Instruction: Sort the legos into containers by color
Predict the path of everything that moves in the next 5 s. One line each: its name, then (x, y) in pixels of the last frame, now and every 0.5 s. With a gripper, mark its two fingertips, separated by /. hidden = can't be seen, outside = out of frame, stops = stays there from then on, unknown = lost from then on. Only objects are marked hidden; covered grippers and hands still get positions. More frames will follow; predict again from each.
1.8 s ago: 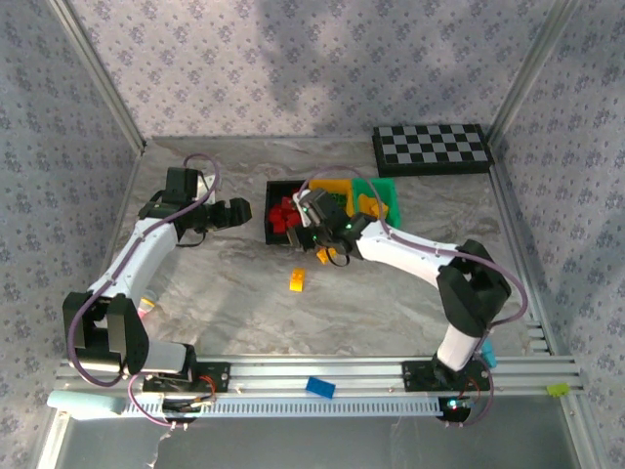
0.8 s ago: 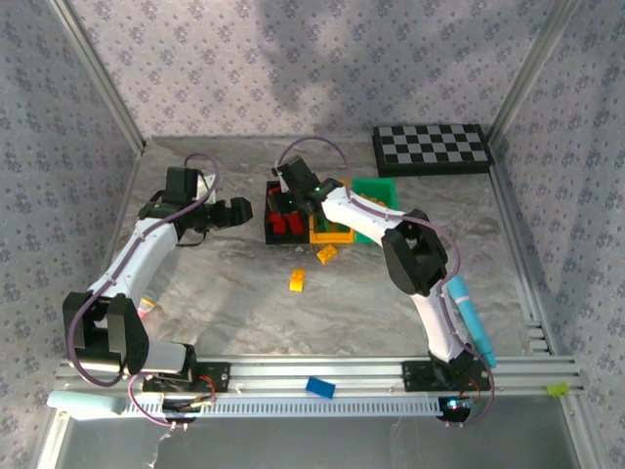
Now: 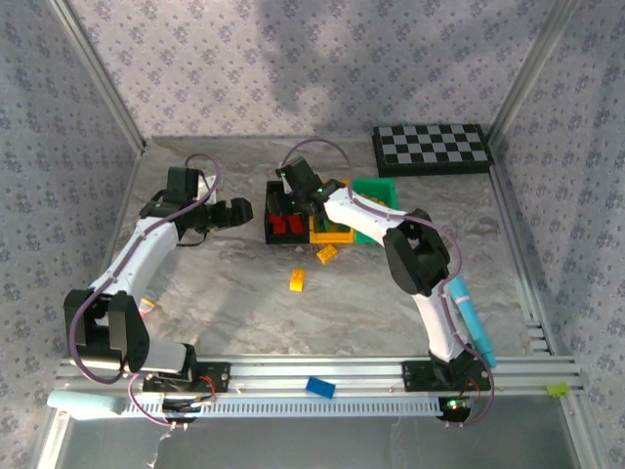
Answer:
yellow sloped lego brick: (297, 279) (297, 279) (297, 279) (297, 279) (297, 279) (297, 279) (297, 279) (297, 279) (297, 279) hidden (329, 235)
robot's left gripper: (224, 221)/(250, 213) (224, 227)/(249, 218) (235, 240)/(259, 232) (229, 240)/(254, 229) (251, 257)/(279, 251) (278, 275)/(306, 275) (286, 276)/(310, 279) (290, 280)/(307, 284) (295, 280)/(305, 282) (300, 272)/(309, 274) (308, 258)/(317, 260)
robot's right gripper: (274, 206)/(288, 202) (287, 221)/(301, 216) (303, 237)/(317, 230) (306, 234)/(320, 227) (311, 239)/(326, 233) (316, 240)/(331, 234) (334, 232)/(349, 228) (342, 231)/(357, 228) (342, 231)/(358, 228) (352, 240)/(367, 238) (351, 235)/(367, 234)

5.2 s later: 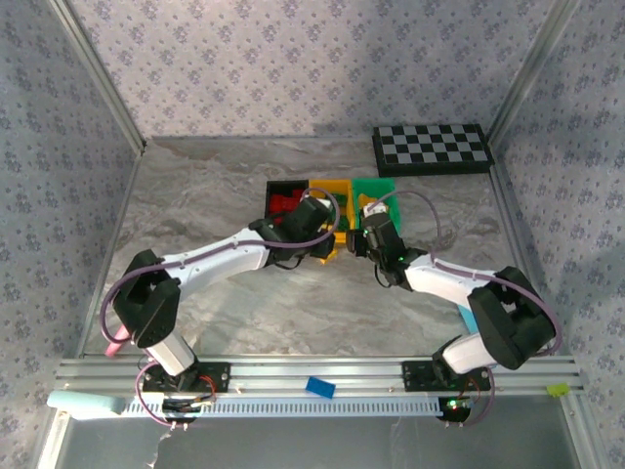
yellow sloped lego brick: (329, 235) (355, 217) (378, 200) (386, 186) (387, 187) (380, 188) (378, 191) (377, 194) (376, 195) (376, 195) hidden
robot's left gripper: (319, 240)/(328, 242) (344, 225)/(352, 227) (366, 204)/(375, 206) (376, 189)/(384, 191) (379, 190)/(386, 190) (372, 190)/(380, 191) (368, 192)/(386, 197) (366, 189)/(389, 194) (355, 184)/(379, 191) (312, 202)/(338, 208) (285, 248)/(308, 251)
robot's right gripper: (352, 233)/(368, 231) (370, 229)/(386, 230) (390, 227)/(406, 231) (394, 230)/(409, 235) (393, 231)/(408, 236) (388, 233)/(403, 237) (386, 234)/(402, 238) (385, 233)/(401, 237) (383, 234)/(398, 238) (378, 220)/(395, 223) (353, 225)/(369, 225)

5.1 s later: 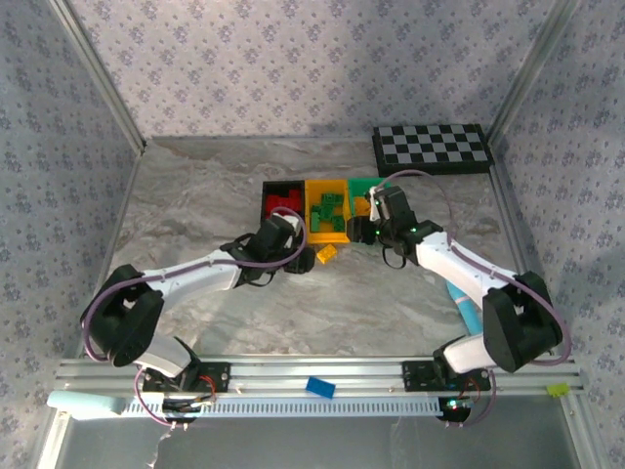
yellow lego brick: (327, 254) (327, 254) (328, 254) (330, 253) (330, 253) (330, 251) (334, 244) (343, 225) (355, 202) (366, 182) (369, 181)
robot's left gripper: (286, 252)/(310, 256) (308, 254)/(330, 263) (316, 254)/(335, 265) (319, 255)/(336, 267) (323, 258)/(332, 264) (321, 257)/(329, 263) (324, 251)/(333, 256) (332, 239)/(340, 244) (340, 217)/(349, 222) (357, 184)/(366, 188) (366, 169)/(376, 172)
robot's right gripper: (350, 228)/(367, 228) (345, 229)/(362, 228) (351, 230)/(368, 229) (356, 231)/(373, 231) (356, 232)/(374, 231) (358, 233)/(375, 233) (362, 234)/(379, 234) (366, 239)/(383, 240) (367, 238)/(384, 239) (372, 238)/(389, 240) (379, 243)/(396, 246)

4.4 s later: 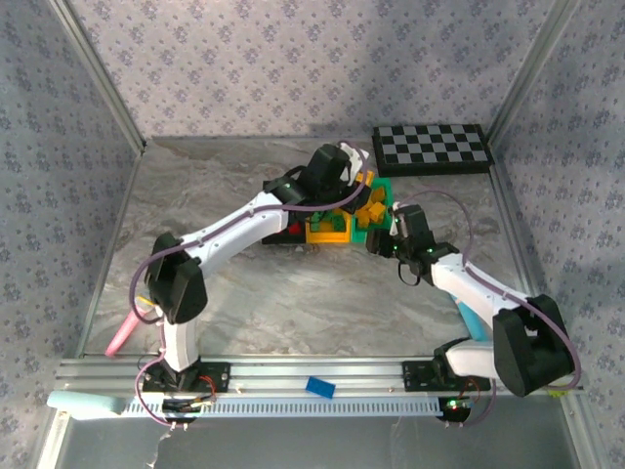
yellow lego brick: (365, 182) (369, 181) (372, 181) hidden hidden (374, 196) stops
robot's left gripper: (356, 186)/(365, 191) (364, 169)/(374, 172) (366, 186)/(376, 188) (370, 190)/(380, 191) (370, 189)/(383, 190) (374, 185)/(388, 189) (363, 195)/(378, 202) (271, 213)/(294, 218) (160, 247)/(193, 230) (133, 273)/(164, 249) (151, 248)/(184, 234)
robot's right gripper: (370, 238)/(387, 240) (379, 243)/(396, 246) (379, 244)/(396, 246) (379, 244)/(396, 247) (377, 247)/(394, 249) (377, 246)/(394, 249) (389, 237)/(406, 240) (408, 225)/(426, 230) (424, 214)/(458, 229) (440, 221)/(475, 236) (448, 231)/(483, 245)

